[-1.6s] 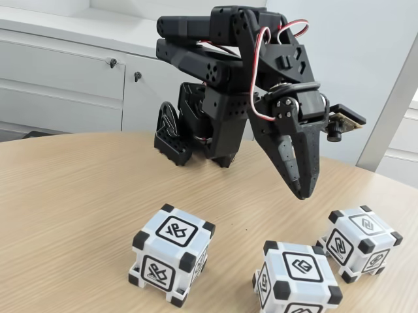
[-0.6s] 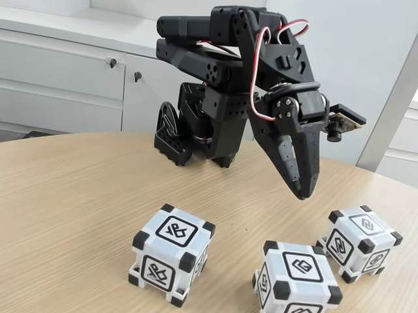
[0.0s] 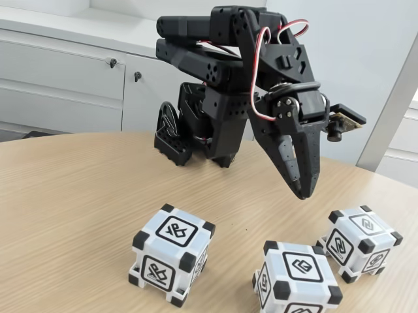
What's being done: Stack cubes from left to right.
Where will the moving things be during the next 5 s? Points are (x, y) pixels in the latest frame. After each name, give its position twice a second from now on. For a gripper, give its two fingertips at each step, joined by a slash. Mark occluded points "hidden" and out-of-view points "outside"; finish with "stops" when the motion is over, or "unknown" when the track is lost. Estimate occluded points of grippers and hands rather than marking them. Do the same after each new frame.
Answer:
black robot gripper: (302, 198)/(308, 197) (312, 189)/(329, 187) (322, 180)/(350, 177) (331, 171)/(371, 167) (336, 186)/(365, 200) (352, 180)/(400, 197) (340, 191)/(398, 218) (344, 196)/(401, 228) (345, 202)/(403, 239) (335, 210)/(398, 252) (333, 221)/(397, 267)

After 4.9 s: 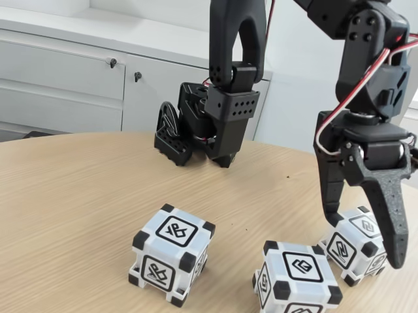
white cube with paperclip-like symbol: (361, 246) (362, 248) (363, 251) (364, 254) (364, 252) (364, 251) (374, 239) (398, 212) (404, 190) (333, 185) (272, 172)
black robot gripper: (332, 220)/(396, 267) (335, 225)/(401, 268) (338, 229)/(406, 269) (340, 233)/(410, 269) (339, 231)/(401, 268) (337, 229)/(392, 266) (345, 218)/(392, 247) (367, 193)/(407, 203) (370, 171)/(407, 168) (300, 159)/(341, 164) (253, 146)/(270, 156)

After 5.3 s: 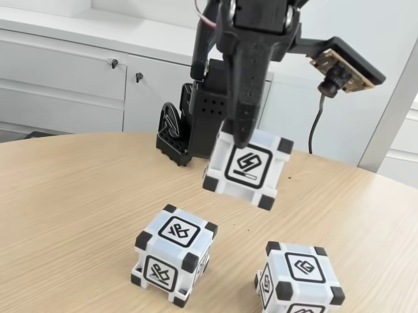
white cube with paperclip-like symbol: (247, 164) (221, 162) (212, 185) (211, 190) (210, 196) (206, 199) (202, 203) (197, 205) (192, 198) (188, 188) (182, 192)
white cube with crossed symbol: (174, 255) (174, 255) (174, 255) (174, 255) (174, 255) (172, 255) (171, 255) (169, 255) (165, 255) stops
black robot gripper: (235, 138)/(241, 147) (216, 135)/(214, 142) (208, 156)/(204, 167) (208, 162)/(203, 175) (207, 167)/(201, 183) (204, 171)/(195, 189) (202, 175)/(189, 194) (199, 177)/(182, 197) (195, 170)/(176, 187) (194, 161)/(174, 173) (188, 164)/(166, 179)

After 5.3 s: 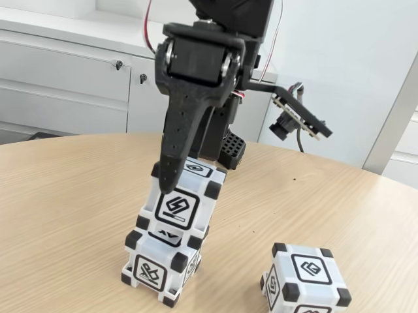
white cube with paperclip-like symbol: (182, 200) (175, 208) stops
black robot gripper: (189, 172)/(166, 192) (187, 171)/(162, 195) (190, 158)/(166, 177) (205, 133)/(195, 143) (246, 135)/(267, 141) (308, 156)/(363, 165) (310, 190)/(373, 209) (299, 217)/(365, 246) (285, 230)/(342, 284) (277, 236)/(322, 302) (274, 239)/(306, 308)

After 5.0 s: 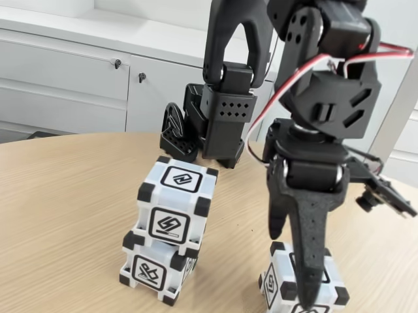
white cube with G-like symbol: (303, 288) (303, 288) (303, 288) (305, 287) (314, 282) (323, 278) (335, 258) (358, 170) (344, 89) (255, 86) (231, 103)
black robot gripper: (274, 239)/(306, 308) (285, 245)/(324, 312) (287, 252)/(322, 312) (287, 253)/(303, 311) (292, 247)/(310, 302) (298, 241)/(316, 292) (307, 221)/(327, 263) (323, 145)/(349, 155) (308, 77)/(328, 64) (248, 69)/(228, 55) (238, 80)/(202, 73)

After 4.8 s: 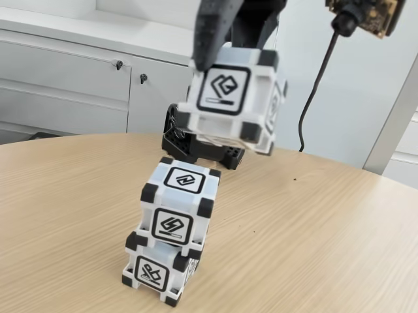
white cube with G-like symbol: (233, 101) (228, 105) (199, 104) (200, 104) (190, 111) (173, 122) (177, 118) (187, 110) (195, 110) (194, 134) (194, 136)
black robot gripper: (238, 81)/(202, 70) (237, 80)/(202, 78) (210, 82)/(169, 76) (209, 81)/(174, 78) (201, 88)/(163, 86) (189, 99)/(143, 99) (193, 96)/(147, 94) (202, 88)/(156, 86) (208, 87)/(164, 85) (205, 110)/(165, 112) (204, 112)/(165, 115)

